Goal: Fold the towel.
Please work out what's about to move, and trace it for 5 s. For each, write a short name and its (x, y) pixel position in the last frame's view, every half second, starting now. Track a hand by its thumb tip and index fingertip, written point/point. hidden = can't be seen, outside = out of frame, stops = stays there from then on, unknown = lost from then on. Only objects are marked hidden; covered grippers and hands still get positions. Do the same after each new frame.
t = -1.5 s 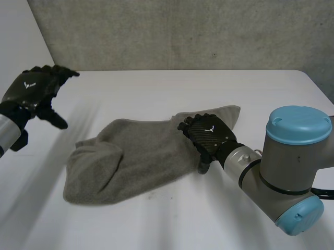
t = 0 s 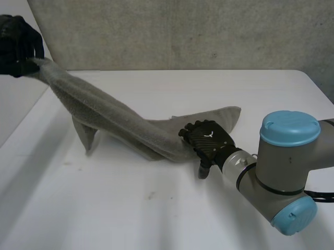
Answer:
gray towel: (140, 124) (137, 123) (134, 122) (131, 121) (128, 120) (126, 119) (174, 107) (195, 178) (197, 170) (198, 163) (197, 158)
left robot hand: (38, 68)/(41, 58) (44, 66)/(47, 56) (50, 64)/(52, 54) (54, 68)/(57, 58) (58, 75)/(61, 66) (62, 82)/(64, 74) (43, 68)/(45, 58) (95, 136)/(98, 127) (93, 131)/(94, 123) (90, 127)/(92, 118) (89, 126)/(90, 117)
right robot hand: (202, 176)/(181, 134) (199, 171)/(179, 131) (195, 165)/(177, 127) (190, 151)/(175, 119) (185, 130)/(173, 106) (180, 109)/(172, 94) (240, 55)/(221, 38) (254, 155)/(235, 144) (246, 157)/(225, 127) (239, 155)/(221, 119) (250, 127)/(240, 113)

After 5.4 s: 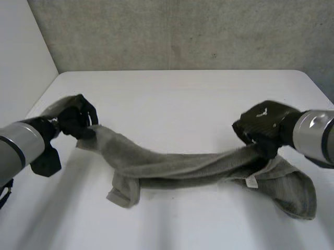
gray towel: (195, 170) (185, 153) (176, 137) (168, 125) (167, 127) (164, 122) (162, 125) (160, 127) (160, 128) (159, 126) (157, 123)
left robot hand: (94, 134)/(95, 124) (89, 128)/(90, 119) (83, 122)/(84, 113) (78, 114)/(78, 106) (75, 104)/(74, 96) (66, 99)/(65, 90) (64, 99)/(63, 90) (64, 100)/(63, 91) (66, 102)/(65, 93) (67, 104)/(66, 95) (67, 105)/(66, 96)
right robot hand: (265, 157)/(247, 144) (253, 150)/(237, 139) (241, 144)/(227, 134) (231, 145)/(220, 132) (228, 167)/(221, 140) (231, 158)/(230, 140) (229, 163)/(225, 144) (230, 156)/(224, 142) (242, 130)/(232, 110) (244, 121)/(233, 98) (236, 129)/(228, 112)

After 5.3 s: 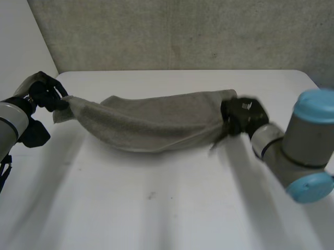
gray towel: (157, 121) (163, 127) (169, 132) (174, 138) (177, 146) (180, 154) (197, 134) (187, 59) (183, 68) (182, 99) (182, 131)
left robot hand: (67, 105)/(66, 96) (66, 111)/(65, 102) (65, 116)/(64, 108) (64, 124)/(64, 115) (64, 140)/(65, 130) (65, 156)/(67, 145) (77, 118)/(80, 109) (66, 59)/(67, 48) (68, 85)/(73, 69) (75, 130)/(85, 109) (83, 176)/(98, 149)
right robot hand: (231, 133)/(225, 120) (238, 152)/(231, 132) (246, 170)/(237, 144) (256, 183)/(246, 152) (280, 172)/(270, 147) (304, 161)/(295, 141) (302, 107)/(291, 93) (307, 46)/(297, 29) (303, 68)/(291, 50) (296, 109)/(282, 89) (289, 150)/(273, 128)

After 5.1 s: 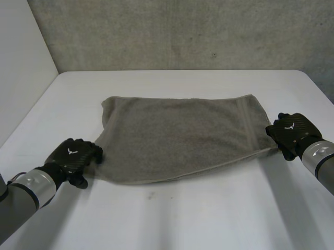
gray towel: (182, 137) (183, 136) (183, 134) (183, 133) (182, 140) (185, 158) (187, 163) (188, 157) (203, 157) (226, 161) (250, 165)
left robot hand: (84, 185)/(100, 157) (85, 176)/(101, 152) (87, 167)/(101, 146) (85, 159)/(98, 141) (64, 156)/(79, 141) (64, 164)/(84, 147) (83, 159)/(104, 136) (100, 143)/(121, 109) (106, 143)/(126, 103) (103, 153)/(122, 108) (101, 163)/(119, 114)
right robot hand: (288, 158)/(271, 136) (287, 160)/(270, 138) (286, 162)/(268, 140) (288, 158)/(270, 135) (315, 139)/(298, 119) (326, 151)/(305, 131) (315, 151)/(292, 125) (301, 128)/(282, 93) outside outside outside

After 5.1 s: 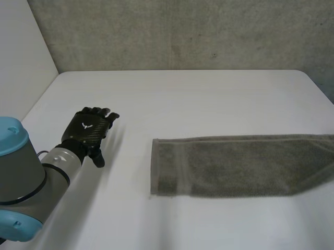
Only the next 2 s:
gray towel: (255, 166) (210, 165) (210, 165) (202, 167) (193, 168)
left robot hand: (101, 165)/(118, 116) (99, 166)/(116, 116) (101, 164)/(119, 113) (101, 158)/(118, 105) (114, 140)/(126, 82)
right robot hand: outside (168, 173)/(157, 160) (242, 185)/(229, 163) (240, 154)/(224, 131) (200, 163)/(178, 134)

